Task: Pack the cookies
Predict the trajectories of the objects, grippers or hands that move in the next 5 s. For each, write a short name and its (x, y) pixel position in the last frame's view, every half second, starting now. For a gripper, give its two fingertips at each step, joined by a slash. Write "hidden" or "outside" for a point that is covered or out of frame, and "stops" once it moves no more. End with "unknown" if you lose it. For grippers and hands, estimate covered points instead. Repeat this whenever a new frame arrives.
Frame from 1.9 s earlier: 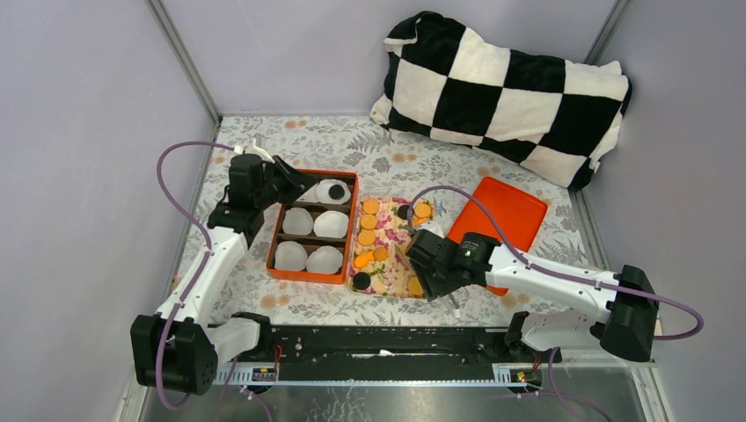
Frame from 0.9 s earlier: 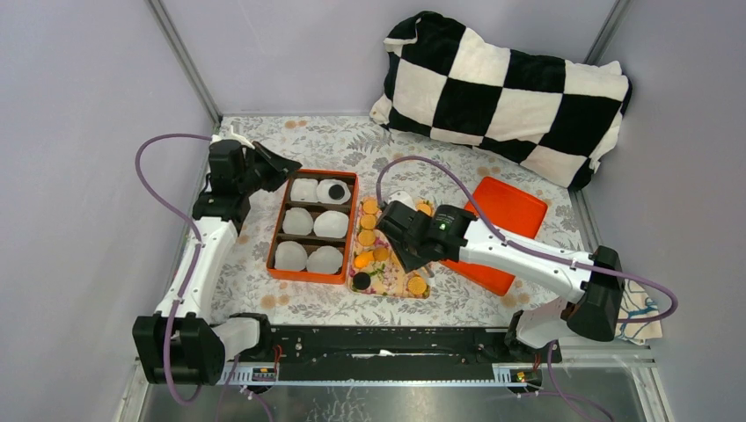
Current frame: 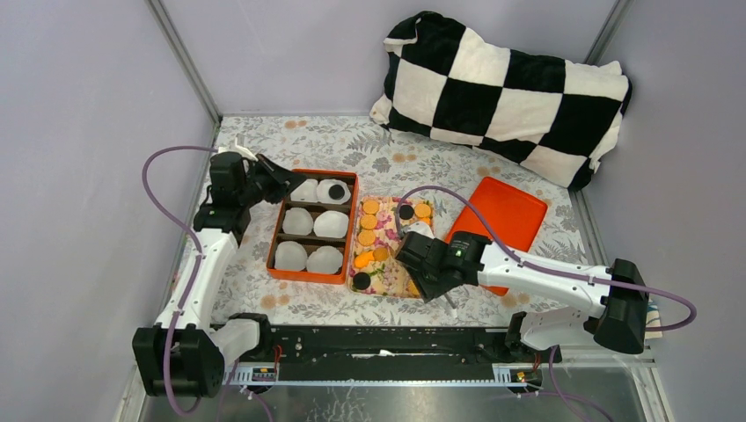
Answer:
metal tongs: (425, 281) (419, 273) (413, 266) (413, 269) (411, 269) (394, 256) (390, 254) (409, 253) (423, 258) (428, 268) (422, 257)
robot's left gripper: (305, 176)/(305, 176) (307, 180)/(307, 180) (308, 180)/(308, 180) (309, 182)/(309, 182) (309, 182)/(309, 182) (302, 173)/(302, 173) (291, 168)/(291, 168) (291, 168)/(291, 168) (293, 171)/(293, 171) (294, 175)/(294, 175) (296, 176)/(296, 176)
robot's right gripper: (425, 294)/(438, 286) (433, 293)/(446, 285) (436, 283)/(448, 275) (436, 296)/(451, 286) (436, 293)/(447, 286) (398, 266)/(408, 259) (401, 268)/(409, 261) (429, 270)/(439, 265) (432, 276)/(448, 270) (435, 291)/(450, 284) (416, 267)/(428, 261)

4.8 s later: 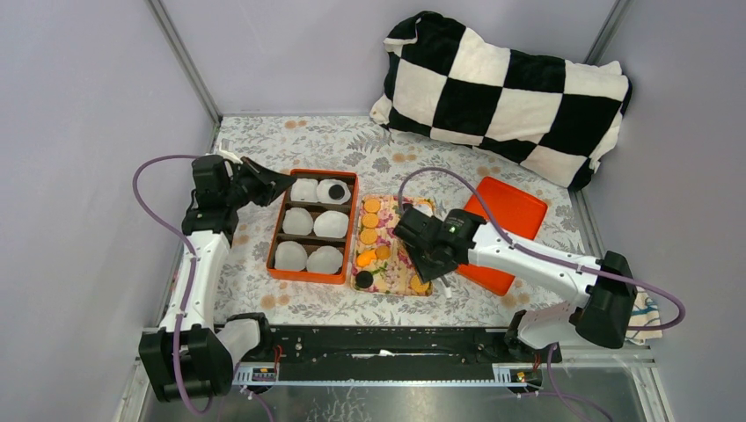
round orange cookie: (401, 246) (399, 246) (397, 246) (395, 246) hidden hidden (346, 199) hidden (302, 184) stops
metal tongs: (422, 259) (421, 254) (420, 254) (421, 271) (418, 276) (407, 259) (381, 232) (334, 210) (322, 204) (323, 202) (356, 210)
robot's left gripper: (295, 177)/(295, 177) (277, 156)/(277, 156) (282, 169)/(282, 169) (283, 175)/(283, 175) (286, 180)/(286, 180) (286, 179)/(286, 179) (281, 171)/(281, 171) (256, 146)/(256, 146) (248, 151)/(248, 151) (251, 152)/(251, 152) (253, 155)/(253, 155)
robot's right gripper: (425, 278)/(438, 272) (400, 251)/(410, 246) (422, 272)/(433, 266) (427, 293)/(439, 286) (422, 290)/(433, 283) (411, 274)/(422, 267) (392, 256)/(403, 249) (326, 217)/(336, 209) (329, 214)/(338, 206) (324, 213)/(336, 203) (354, 213)/(365, 206)

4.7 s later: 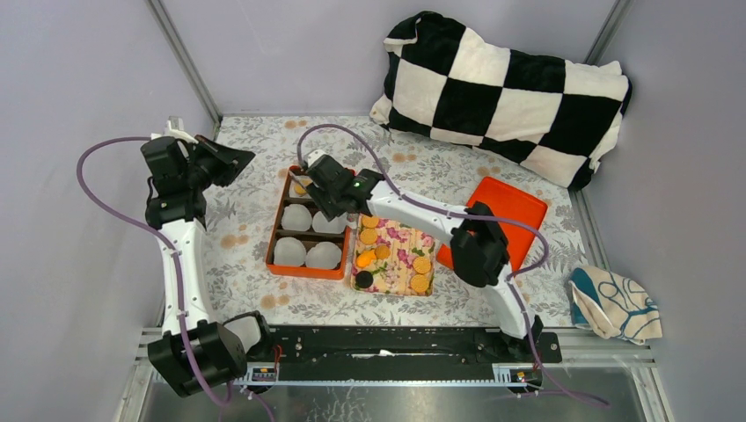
round orange cookie: (368, 235) (368, 235) (368, 235) (368, 235) hidden hidden (340, 197) (326, 222) hidden hidden hidden
metal tongs: (323, 200) (384, 219) (401, 262) (398, 267) (393, 257) (389, 244) (367, 225) (350, 247) (346, 241) (339, 227) (355, 235)
robot's left gripper: (252, 152)/(252, 152) (256, 164)/(256, 164) (257, 168)/(257, 168) (258, 170)/(258, 170) (262, 174)/(262, 174) stops
robot's right gripper: (328, 210)/(339, 202) (387, 235)/(399, 227) (414, 280)/(426, 272) (401, 285)/(413, 276) (394, 279)/(405, 271) (391, 260)/(402, 253) (370, 239)/(381, 230) (355, 254)/(364, 245) (353, 251)/(363, 243) (345, 238)/(355, 229) (375, 244)/(387, 236)

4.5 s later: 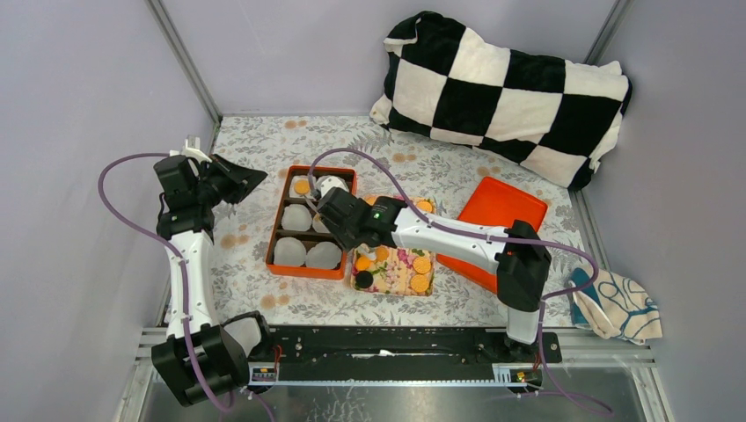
round orange cookie: hidden hidden hidden hidden (356, 199) (330, 198) (303, 207) (295, 211) (295, 218) stops
metal tongs: (339, 227) (356, 235) (372, 243) (386, 248) (379, 233) (352, 224) (327, 227) (321, 230) (329, 226) (378, 230) (392, 239)
robot's left gripper: (264, 172)/(265, 172) (265, 171)/(265, 171) (265, 171)/(265, 170) (265, 171)/(265, 170) (265, 171)/(265, 170) (257, 157)/(257, 157) (250, 154)/(250, 154) (253, 157)/(253, 157) stops
robot's right gripper: (345, 238)/(356, 229) (378, 246)/(389, 237) (402, 272)/(414, 263) (393, 267)/(403, 259) (387, 257)/(398, 250) (363, 230)/(374, 223) (329, 242)/(339, 234) (323, 240)/(333, 231) (334, 234)/(345, 225) (392, 241)/(403, 233) (400, 266)/(413, 257)

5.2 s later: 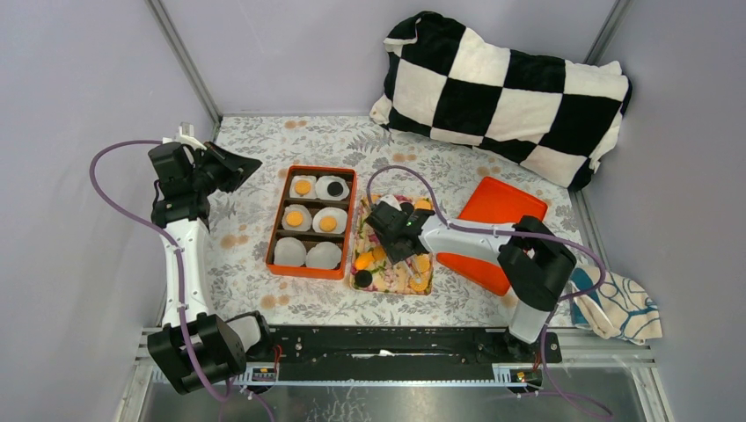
round orange cookie: (373, 203) (367, 194) (353, 188) (288, 244) (283, 247) (289, 248) stops
metal tongs: (390, 234) (387, 223) (375, 215) (324, 259) (315, 262) (320, 255) (353, 235) (396, 273) (407, 292) (398, 299) (385, 287)
robot's left gripper: (258, 160)/(259, 160) (261, 163)/(261, 163) (260, 162)/(260, 162) (236, 142)/(236, 142) (236, 146)/(236, 146) (238, 148)/(239, 148) (239, 151)/(240, 150) (247, 156)/(247, 155) (251, 160)/(252, 159) stops
robot's right gripper: (397, 255)/(409, 248) (386, 243)/(396, 237) (379, 229)/(391, 222) (328, 272)/(337, 262) (320, 273)/(327, 262) (320, 268)/(330, 255) (370, 243)/(382, 233) (414, 293)/(426, 285) (410, 319)/(423, 308) (394, 317)/(407, 306) (397, 306)/(405, 298)

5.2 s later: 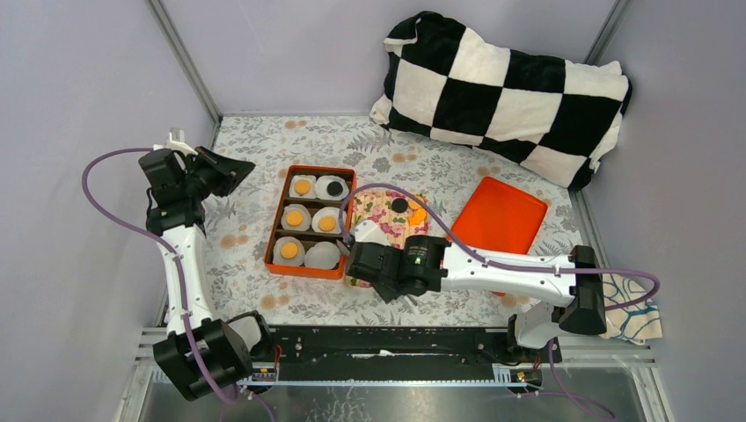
round black cookie: (347, 240) (322, 238) hidden hidden hidden hidden hidden hidden (324, 253) stops
metal tongs: (377, 272) (347, 269) (348, 279) (352, 281) (350, 280) (360, 270) (390, 241) (420, 211) (435, 195) stops
robot's left gripper: (253, 163)/(253, 162) (253, 163)/(253, 162) (253, 163)/(253, 163) (253, 163)/(253, 163) (253, 163)/(253, 163) (253, 164)/(253, 163) (258, 166)/(258, 165) (271, 166)/(271, 165) (279, 167)/(279, 167) (299, 178)/(299, 178) (327, 200)/(327, 200)
robot's right gripper: (385, 288)/(394, 281) (354, 288)/(361, 279) (355, 291)/(368, 275) (358, 286)/(369, 274) (353, 296)/(363, 284) (358, 289)/(358, 289) (376, 240)/(376, 240) (420, 191)/(420, 191) (426, 195)/(428, 195) (420, 189)/(434, 187) (438, 222)/(445, 221)

